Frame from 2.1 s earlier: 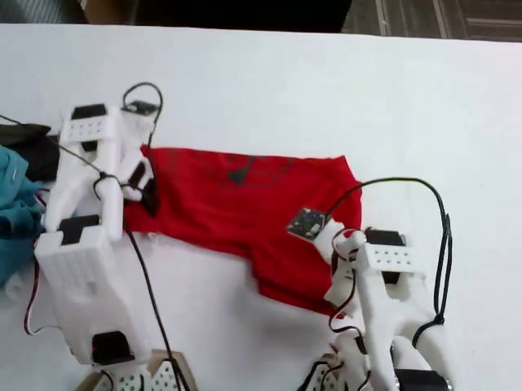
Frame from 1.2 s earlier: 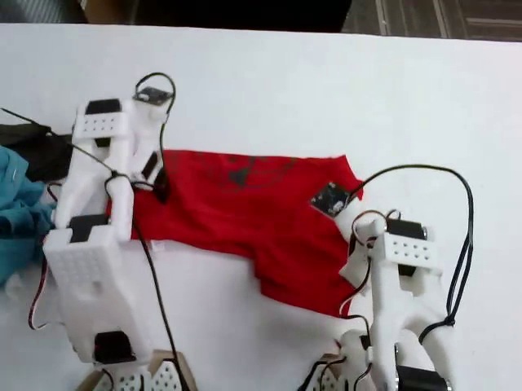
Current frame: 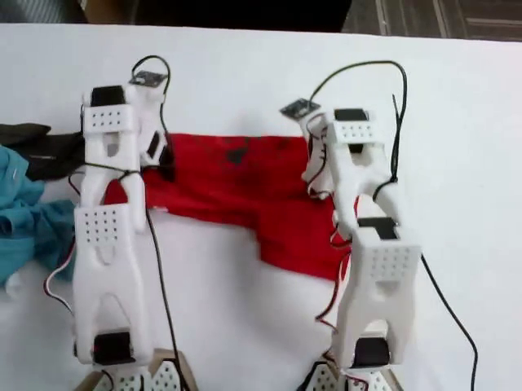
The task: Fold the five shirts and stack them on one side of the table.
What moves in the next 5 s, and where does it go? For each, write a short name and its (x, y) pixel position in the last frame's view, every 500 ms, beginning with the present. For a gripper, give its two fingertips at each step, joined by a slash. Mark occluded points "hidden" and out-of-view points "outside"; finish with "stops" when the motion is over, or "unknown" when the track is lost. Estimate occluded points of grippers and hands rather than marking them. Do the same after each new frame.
left gripper: (170, 181)/(163, 179) (159, 189)/(152, 187) (149, 199)/(141, 197) (148, 191)/(141, 190) (138, 159)/(131, 159) (138, 196)/(130, 195) (142, 211)/(135, 209) (146, 213)/(139, 211) (151, 207)/(144, 205) (157, 201)/(149, 199) (157, 201)/(150, 199)
right gripper: (323, 194)/(328, 191) (323, 206)/(328, 203) (324, 227)/(329, 224) (327, 242)/(332, 239) (334, 235)/(339, 232) (322, 239)/(327, 236) (322, 249)/(327, 246) (321, 254)/(328, 250) (307, 263)/(317, 258) (292, 272)/(305, 266) (292, 263)/(304, 256)

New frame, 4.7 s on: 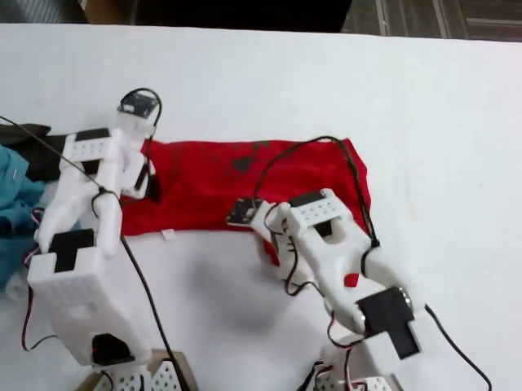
red shirt: (256, 199) (256, 198) (254, 196) (250, 192) (242, 184) (239, 181) stops
right gripper: (285, 268)/(301, 259) (297, 259)/(306, 254) (304, 249)/(309, 246) (304, 229)/(309, 226) (304, 196)/(308, 193) (306, 180)/(313, 177) (316, 163)/(327, 159) (328, 171)/(341, 167) (308, 214)/(319, 209) (292, 183)/(300, 179) (291, 150)/(299, 147)

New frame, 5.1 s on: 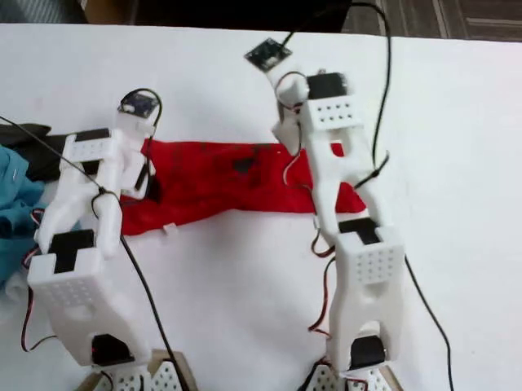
red shirt: (239, 181) (239, 181) (242, 175) (245, 175) (244, 178) (244, 178) (241, 178) (233, 178) (225, 178) (222, 178) (238, 177)
left gripper: (157, 201)/(150, 199) (157, 201)/(150, 199) (157, 200)/(150, 198) (157, 200)/(150, 198) (157, 199)/(150, 197) (151, 192)/(140, 190) (127, 177)/(111, 177) (124, 180)/(111, 180) (120, 182)/(110, 182) (131, 180)/(124, 180) (198, 160)/(191, 158)
right gripper: (291, 144)/(299, 141) (331, 195)/(338, 193) (346, 169)/(352, 168) (356, 171)/(363, 169) (356, 197)/(364, 196) (354, 178)/(366, 176) (342, 163)/(354, 160) (357, 174)/(369, 173) (373, 186)/(384, 186) (385, 199)/(395, 201) (378, 217)/(388, 219)

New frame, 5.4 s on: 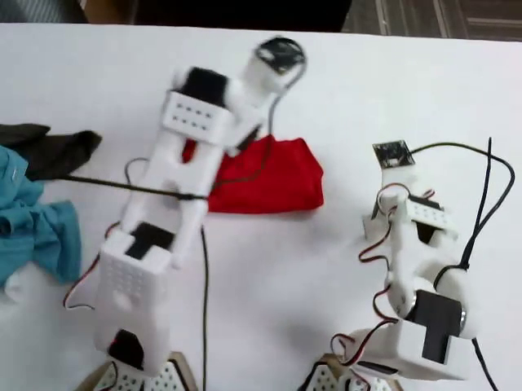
left gripper: (252, 144)/(245, 141) (285, 145)/(279, 142) (292, 164)/(272, 152) (148, 110)/(124, 110) outside (42, 213)/(33, 218) (45, 215)/(36, 220) stops
right gripper: (373, 231)/(383, 233) (373, 231)/(383, 233) (373, 231)/(383, 233) (378, 226)/(387, 227) (283, 174)/(295, 170) (223, 154)/(239, 146) (211, 161)/(223, 154) (251, 176)/(260, 171) (291, 160)/(300, 157) (295, 144)/(308, 141) (282, 150)/(294, 147)

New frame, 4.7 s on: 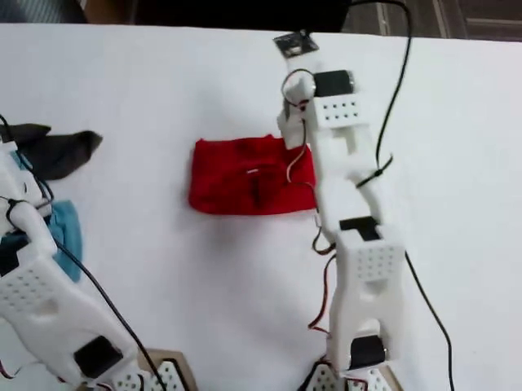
right gripper: (290, 143)/(303, 140) (277, 155)/(287, 152) (289, 144)/(296, 142) (302, 133)/(309, 130) (291, 132)/(302, 128) (264, 158)/(273, 153) (271, 177)/(281, 172) (285, 192)/(295, 188) (297, 198)/(303, 195) (312, 170)/(319, 167) (318, 176)/(328, 172)

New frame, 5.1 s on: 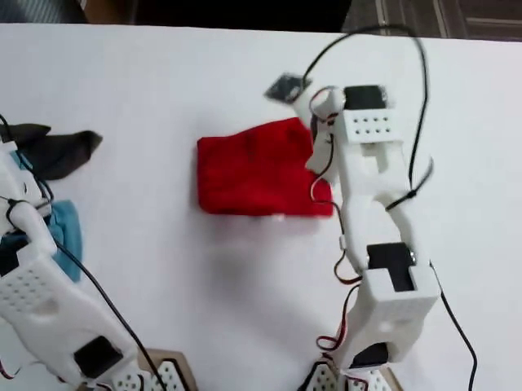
red shirt: (263, 171) (263, 172) (263, 173) (263, 174) (263, 174) (269, 175) (275, 176) (276, 177) (274, 175) (267, 169) (267, 169)
teal shirt: (29, 222) (29, 222) (29, 222) (31, 220) (42, 209) stops
left gripper: (48, 217)/(38, 222) (48, 217)/(38, 222) (48, 217)/(38, 222) (61, 207)/(52, 211) (128, 159)/(119, 159) (195, 162)/(187, 160) (210, 153)/(202, 151) (228, 144)/(220, 142) (241, 160)/(234, 158) (227, 148)/(220, 145) (224, 145)/(217, 143)
right gripper: (320, 177)/(330, 173) (270, 172)/(280, 167) (242, 199)/(250, 194) (232, 208)/(240, 203) (295, 144)/(303, 141) (308, 160)/(315, 156) (320, 171)/(327, 168) (323, 189)/(330, 186) (320, 221)/(327, 217) (333, 212)/(340, 209) (340, 162)/(347, 159)

